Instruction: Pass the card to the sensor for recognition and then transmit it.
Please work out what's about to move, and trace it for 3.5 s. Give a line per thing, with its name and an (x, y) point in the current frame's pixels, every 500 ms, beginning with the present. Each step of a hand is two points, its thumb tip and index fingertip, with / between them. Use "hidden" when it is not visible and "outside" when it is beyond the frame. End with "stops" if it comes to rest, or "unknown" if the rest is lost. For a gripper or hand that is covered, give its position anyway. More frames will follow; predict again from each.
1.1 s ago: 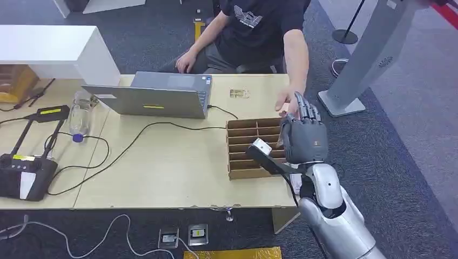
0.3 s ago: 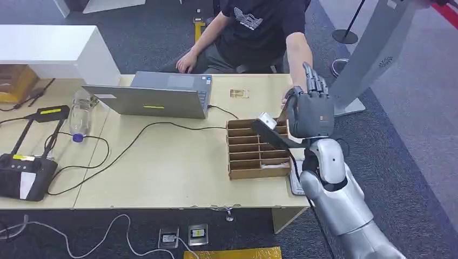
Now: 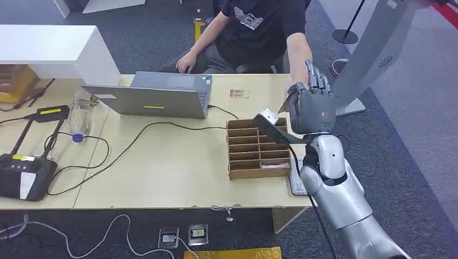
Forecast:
small tan card: (286, 104) (260, 77) (238, 92) stops
five-fingered robot hand: (291, 99)/(293, 87) (276, 111)/(302, 72) (281, 109)/(306, 74) (358, 93)/(384, 59) (430, 94)/(457, 64) outside outside outside
human hand on the left: (190, 72)/(182, 72) (190, 72)/(182, 72) (189, 72)/(182, 72) (192, 66)/(184, 67) (195, 59)/(186, 61) (194, 64)/(185, 68) (193, 69)/(184, 75) (192, 72)/(183, 79)
human hand on the right: (288, 97)/(293, 106) (258, 73)/(258, 79) (239, 86)/(240, 92) (240, 83)/(242, 88) stops

